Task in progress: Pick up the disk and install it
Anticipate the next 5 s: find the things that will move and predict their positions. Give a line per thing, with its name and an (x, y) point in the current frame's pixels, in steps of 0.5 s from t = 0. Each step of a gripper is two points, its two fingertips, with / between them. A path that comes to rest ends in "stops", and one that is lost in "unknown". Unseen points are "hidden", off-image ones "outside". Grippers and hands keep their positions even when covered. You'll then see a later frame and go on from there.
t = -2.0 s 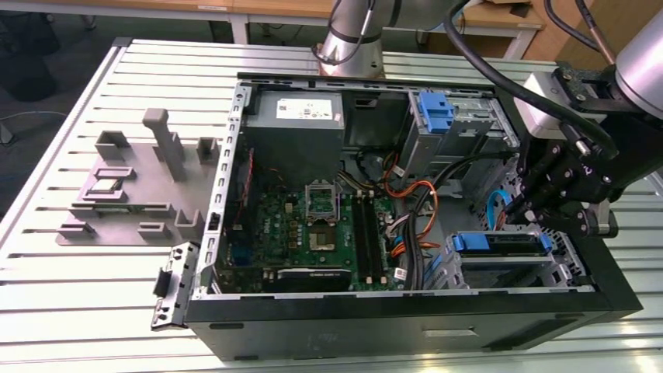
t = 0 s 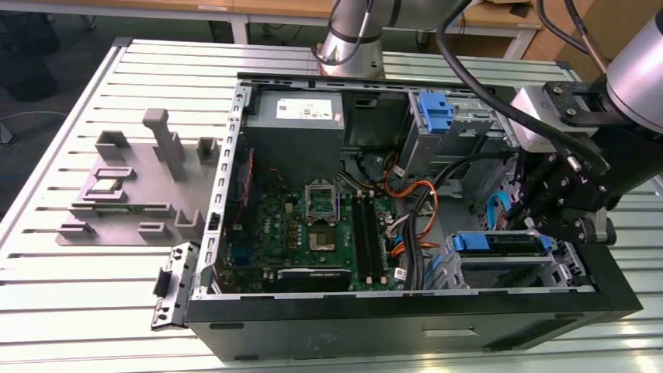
black robot gripper: (504, 217)/(509, 227) (504, 219)/(508, 229) (503, 221)/(507, 232) (502, 224)/(506, 234) (501, 225)/(505, 236) (500, 226)/(504, 237) stops

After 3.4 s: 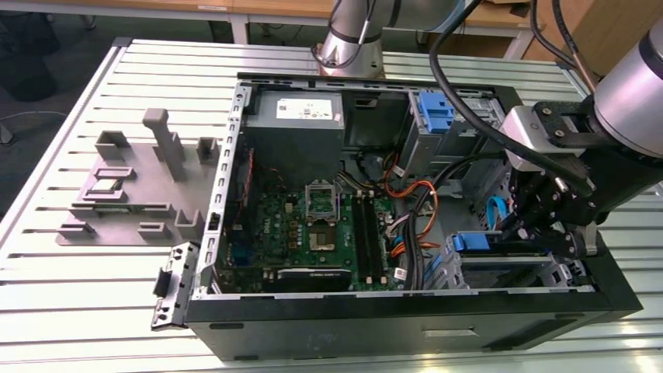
black robot gripper: (498, 227)/(502, 238) (498, 227)/(502, 239) (497, 228)/(501, 239) (496, 228)/(500, 240) (495, 229)/(499, 240) (495, 229)/(499, 241) (498, 224)/(503, 240) (501, 220)/(507, 238) (502, 219)/(508, 236) (505, 218)/(512, 236) (509, 218)/(515, 235)

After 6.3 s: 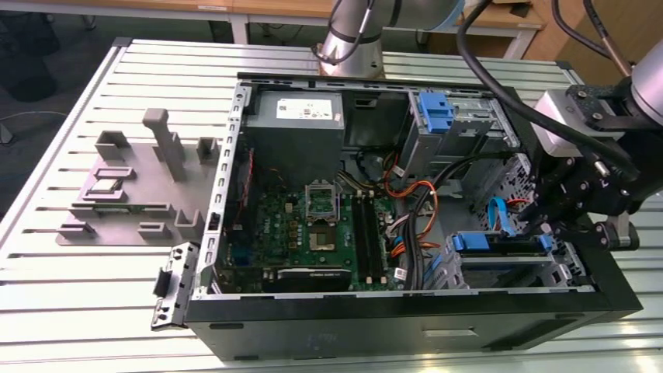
black robot gripper: (518, 217)/(525, 234) (518, 216)/(526, 233) (518, 215)/(526, 232) (518, 214)/(526, 231) (518, 214)/(527, 229) (518, 213)/(527, 229) (517, 211)/(526, 226) (514, 203)/(522, 219) (515, 198)/(522, 213) (516, 196)/(523, 211) (516, 192)/(526, 214)

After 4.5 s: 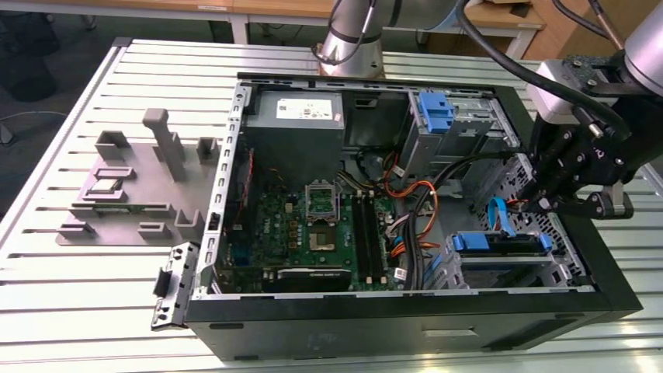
black robot gripper: (516, 196)/(523, 211) (516, 192)/(526, 214) (517, 189)/(530, 216) (521, 189)/(533, 216) (525, 189)/(537, 216) (529, 189)/(540, 217) (529, 189)/(540, 217) (528, 190)/(540, 217) (529, 192)/(538, 214) (529, 195)/(536, 212) (529, 198)/(534, 210)

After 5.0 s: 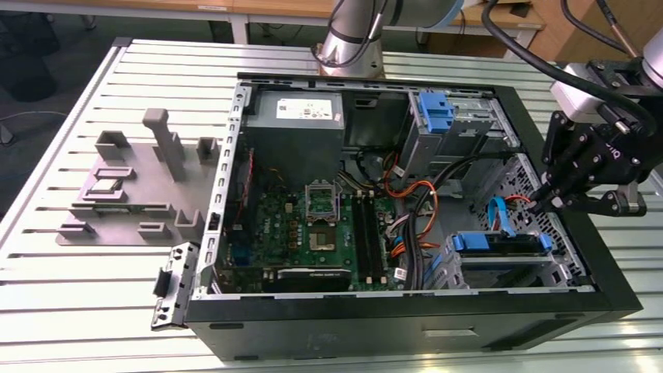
red and orange power cable: (515, 209) (515, 209) (513, 210) (512, 212) (513, 216) (514, 219) (515, 220) stops
black robot gripper: (529, 198)/(534, 210) (529, 198)/(533, 210) (526, 200)/(530, 213) (523, 204)/(527, 217) (527, 211)/(531, 223) (529, 217)/(534, 228) (530, 218)/(535, 231) (531, 220)/(536, 233) stops

